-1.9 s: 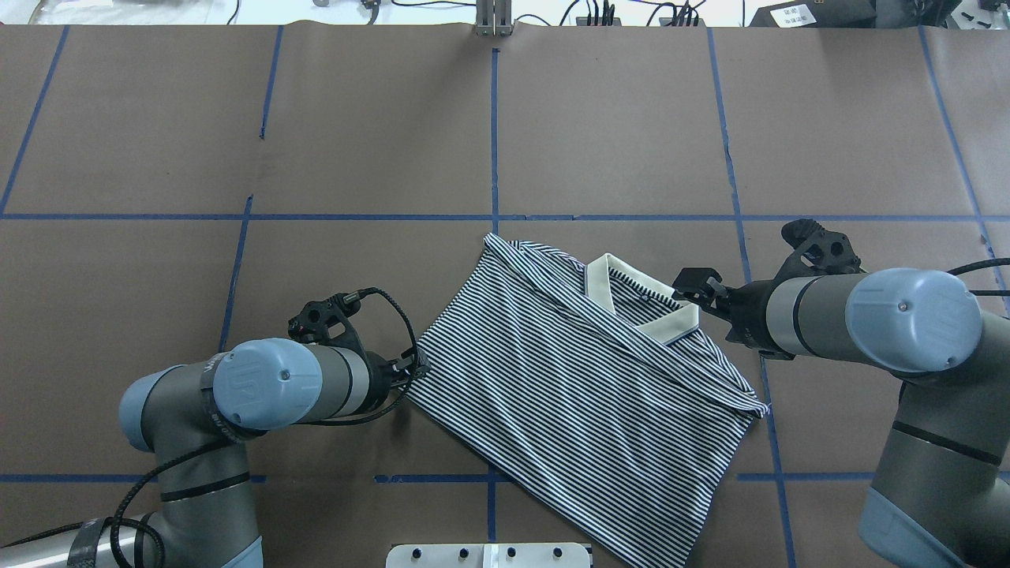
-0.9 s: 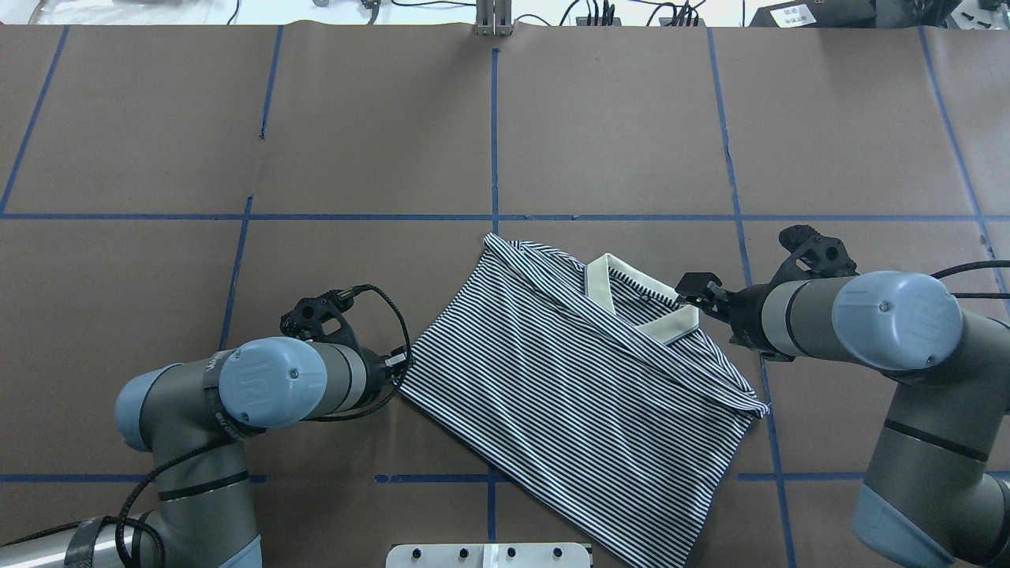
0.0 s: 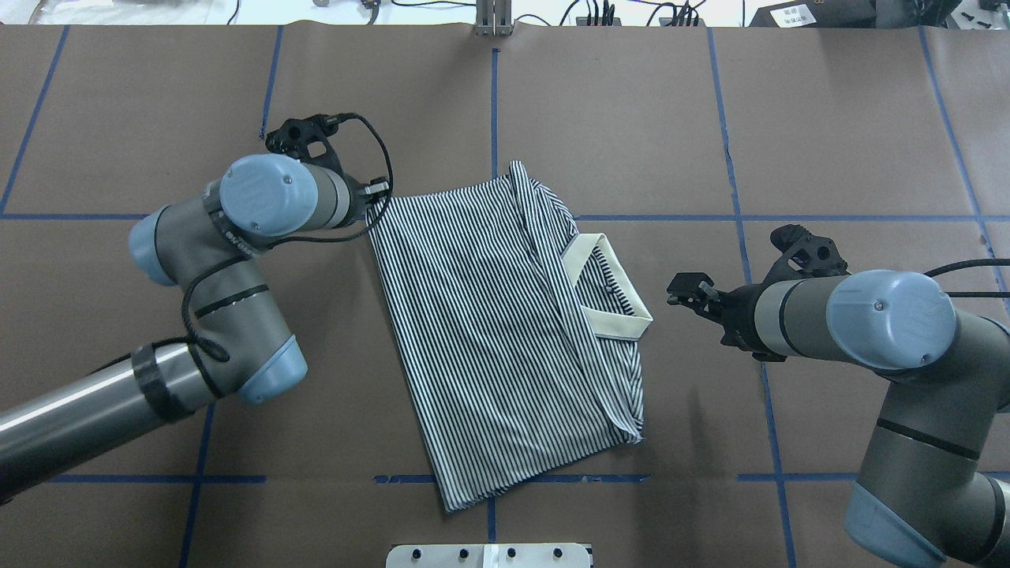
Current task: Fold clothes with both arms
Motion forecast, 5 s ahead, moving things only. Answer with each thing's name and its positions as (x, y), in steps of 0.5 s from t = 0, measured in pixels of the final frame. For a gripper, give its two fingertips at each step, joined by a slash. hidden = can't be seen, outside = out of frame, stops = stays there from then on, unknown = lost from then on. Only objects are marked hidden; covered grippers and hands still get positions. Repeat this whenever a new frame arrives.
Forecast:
striped shirt with white collar: (508, 331) (490, 309) (472, 286) (472, 286) (472, 286) (472, 286) (472, 286) (472, 286) (472, 286) (472, 287) (477, 297)
robot's left gripper: (370, 207)/(371, 206) (377, 136)/(379, 135) (344, 145)/(368, 135) (316, 156)/(341, 146) (316, 157)/(340, 147) (318, 159)/(342, 148) (318, 159)/(343, 149) (319, 159)/(344, 149) (320, 158)/(344, 148) (321, 158)/(345, 147) (344, 185)/(369, 173)
robot's right gripper: (672, 299)/(721, 335) (645, 289)/(694, 326) (585, 273)/(635, 308) (526, 306)/(584, 322) (516, 354)/(576, 355) (515, 358)/(574, 371) (527, 350)/(566, 382) (538, 362)/(574, 397) (540, 372)/(571, 402) (551, 390)/(555, 394) (554, 401)/(555, 402)

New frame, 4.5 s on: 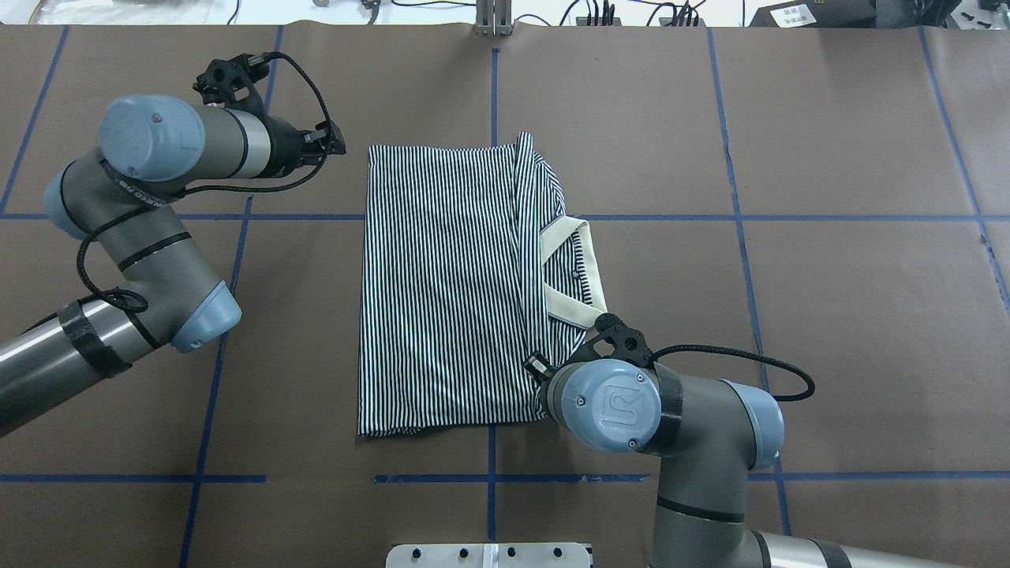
striped shirt with white collar: (472, 286) (477, 296) (481, 306) (483, 309) (483, 309) (483, 309) (483, 309) (487, 315) (503, 326) (503, 294) (503, 267)
robot's left gripper: (321, 158)/(345, 148) (339, 176)/(364, 164) (360, 317)/(386, 301) (365, 429)/(395, 410) (363, 450)/(392, 432) (365, 454)/(391, 437) (377, 463)/(389, 456) (389, 461)/(390, 461) (393, 425)/(394, 424) (397, 269)/(397, 268) (402, 220)/(403, 220)
robot's right gripper: (550, 387)/(556, 394) (554, 400)/(555, 402) (564, 411)/(566, 413) (566, 416)/(568, 417) (567, 416)/(569, 418) (568, 416)/(569, 418) (568, 417)/(569, 418) (569, 419)/(571, 421) (595, 423)/(597, 425) (593, 298)/(595, 300) (567, 211)/(570, 214)

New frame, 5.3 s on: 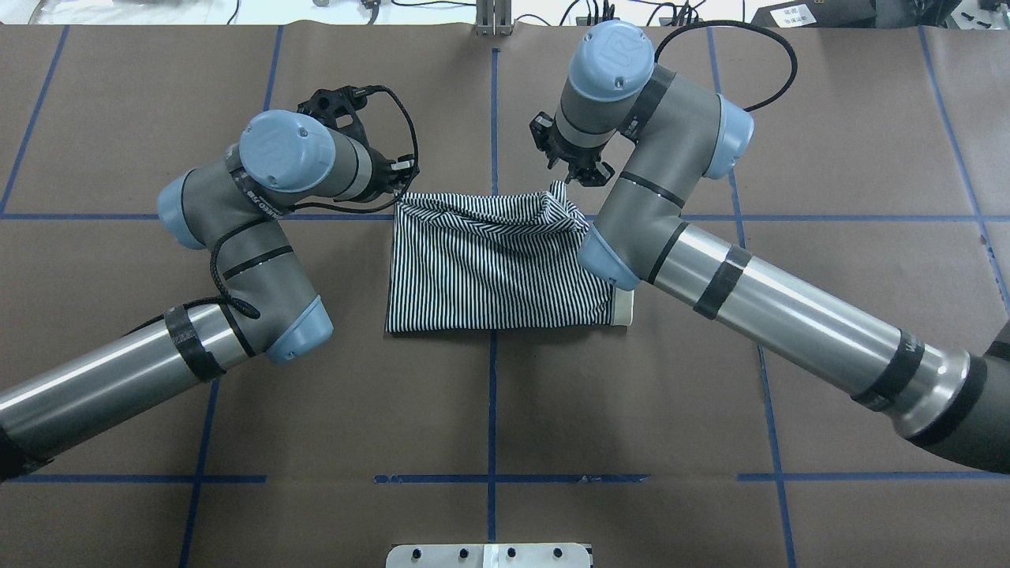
robot's left gripper: (396, 187)/(403, 185) (384, 154)/(410, 145) (403, 159)/(403, 158) (370, 147)/(371, 147) (367, 145)/(367, 145) (367, 145)/(367, 145) (367, 146)/(368, 146) (396, 168)/(397, 168) (450, 227)/(450, 227) (454, 245)/(454, 245) (452, 220)/(453, 220)
robot's right gripper: (555, 169)/(568, 179) (552, 121)/(595, 154) (529, 168)/(566, 197) (530, 212)/(531, 213) (525, 249)/(525, 249) (541, 232)/(541, 232) (570, 163)/(570, 163) (602, 125)/(602, 125) (667, 116)/(667, 116) (682, 124)/(682, 124) (685, 127)/(685, 127)

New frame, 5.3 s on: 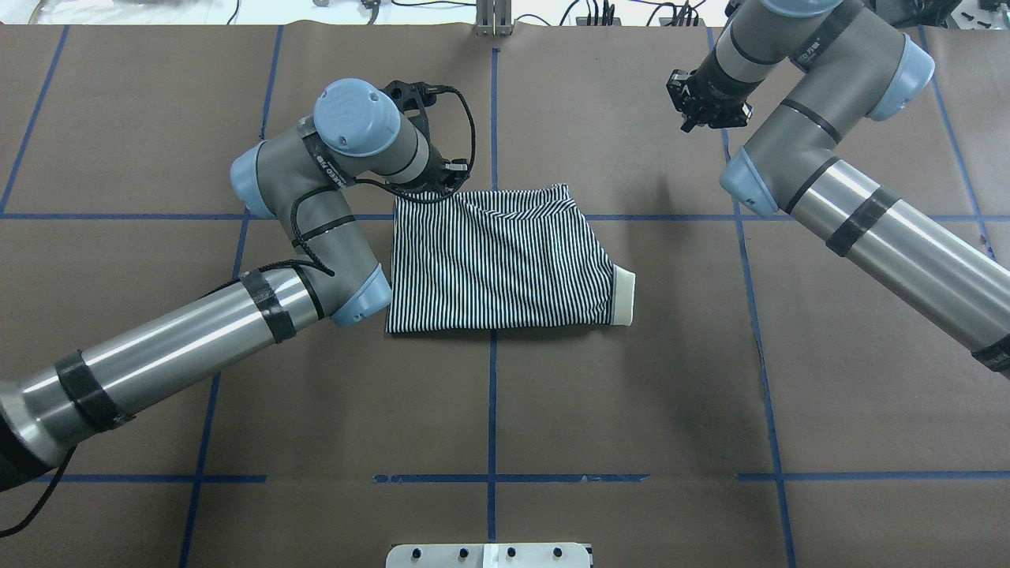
robot's left gripper: (448, 187)/(448, 187) (417, 106)/(418, 106) (316, 85)/(317, 85) (115, 28)/(116, 28) outside outside outside outside outside outside outside
robot's right gripper: (685, 128)/(685, 128) (686, 124)/(686, 124) (766, 101)/(766, 101) (942, 90)/(942, 90) outside outside outside outside outside outside outside

